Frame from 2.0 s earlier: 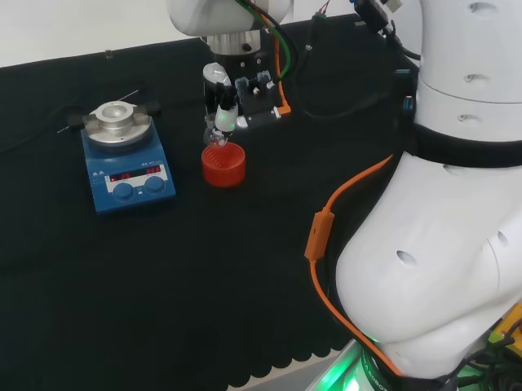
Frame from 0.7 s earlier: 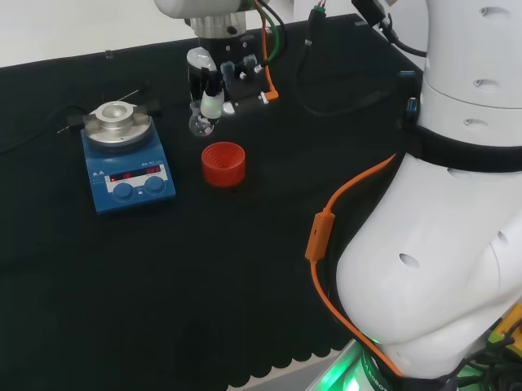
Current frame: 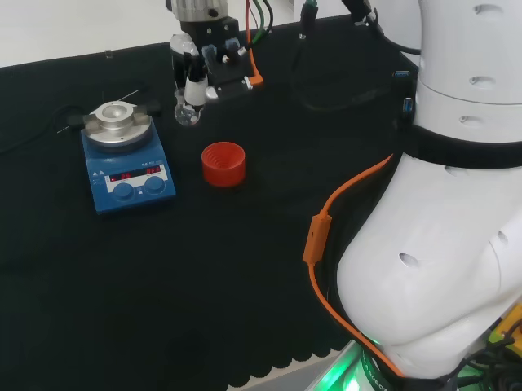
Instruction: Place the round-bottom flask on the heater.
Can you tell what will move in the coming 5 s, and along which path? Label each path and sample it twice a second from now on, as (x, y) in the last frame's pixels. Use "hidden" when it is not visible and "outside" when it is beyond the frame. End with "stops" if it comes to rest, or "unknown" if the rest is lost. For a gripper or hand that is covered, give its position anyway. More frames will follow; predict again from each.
round-bottom glass flask: (186, 110) (173, 96) (157, 81) (142, 72) (128, 63) (117, 58) (110, 61) (103, 64) (97, 68) (90, 73) (90, 86)
robot's hand: (194, 97) (181, 83) (164, 67) (150, 63) (138, 51) (125, 48) (120, 52) (109, 47) (104, 51) (96, 55) (95, 70)

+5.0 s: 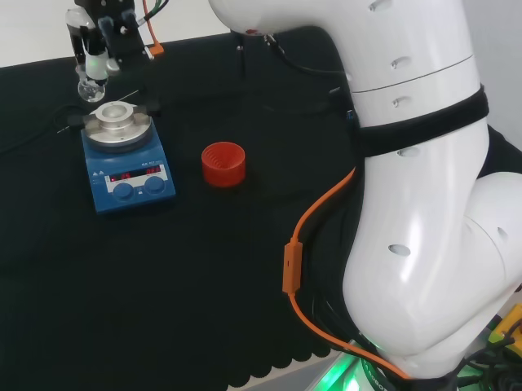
round-bottom glass flask: (90, 86) (98, 91) (108, 88) (105, 89) (103, 93) (107, 96) (114, 99) (112, 103) stops
robot's hand: (95, 70) (104, 77) (112, 74) (111, 74) (107, 79) (110, 82) (120, 86) (118, 89) (113, 91) stops

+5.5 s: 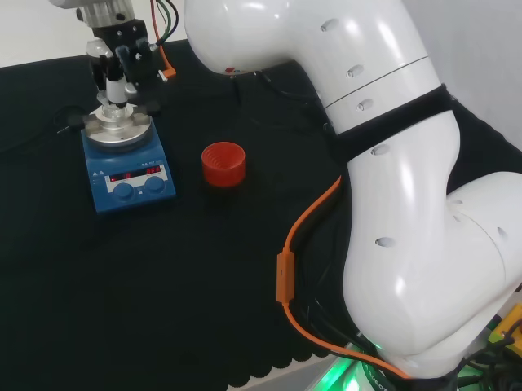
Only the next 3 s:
robot's hand: (115, 96) (112, 91) (104, 97) (108, 95) (111, 96) (117, 97) (128, 92)

